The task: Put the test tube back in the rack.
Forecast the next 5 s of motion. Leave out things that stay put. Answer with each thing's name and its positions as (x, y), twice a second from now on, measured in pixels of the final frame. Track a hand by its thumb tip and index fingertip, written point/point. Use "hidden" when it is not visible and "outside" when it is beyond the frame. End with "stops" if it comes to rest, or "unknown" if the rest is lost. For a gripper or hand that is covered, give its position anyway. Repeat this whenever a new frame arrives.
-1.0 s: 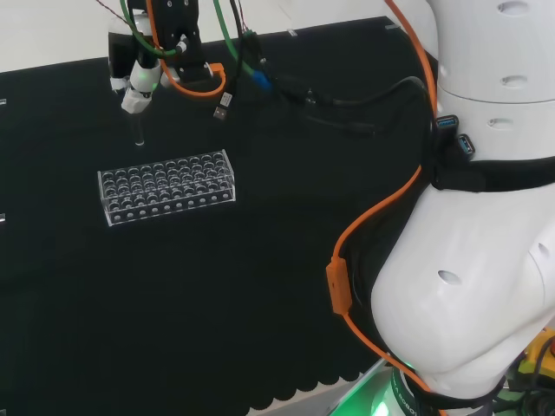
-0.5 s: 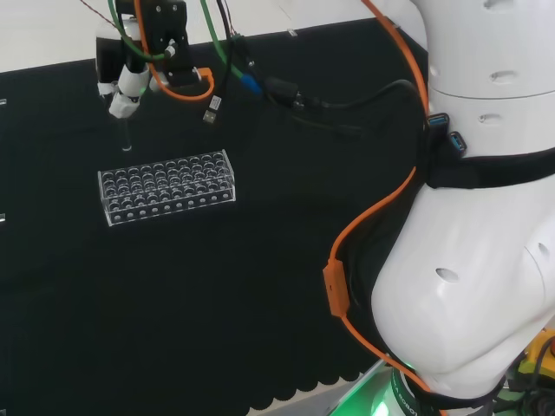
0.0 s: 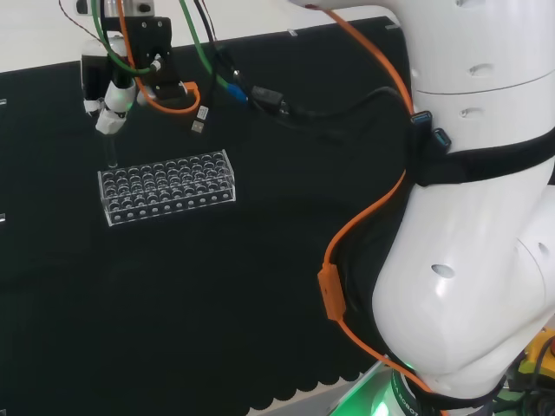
clear glass test tube: (109, 145) (107, 153) (110, 156) (114, 159) (115, 160) (116, 163) (117, 167) (119, 170) (119, 172) (120, 174) (121, 177)
black and white robot hand: (106, 129)/(96, 115) (104, 138)/(95, 125) (108, 140)/(98, 128) (112, 143)/(102, 132) (113, 144)/(104, 133) (114, 147)/(105, 135) (115, 150)/(106, 138) (116, 153)/(107, 141) (117, 154)/(107, 143) (117, 156)/(108, 145) (119, 159)/(110, 148)

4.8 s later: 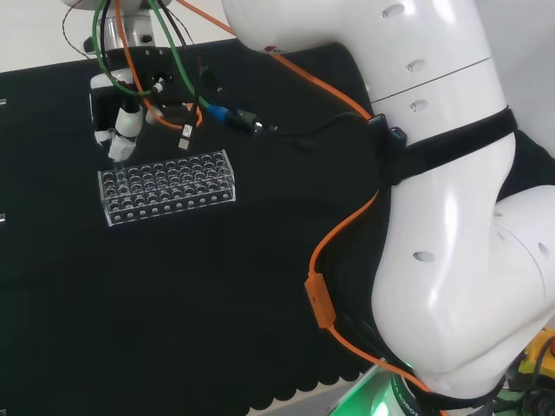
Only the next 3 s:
clear glass test tube: (121, 175) (122, 179) (123, 184) (124, 189) (125, 194) (127, 200) (127, 200)
black and white robot hand: (118, 157)/(108, 146) (121, 163)/(112, 152) (121, 168)/(111, 156) (121, 172)/(111, 161) (118, 175)/(101, 158) (116, 180)/(87, 152) (115, 180)/(82, 151)

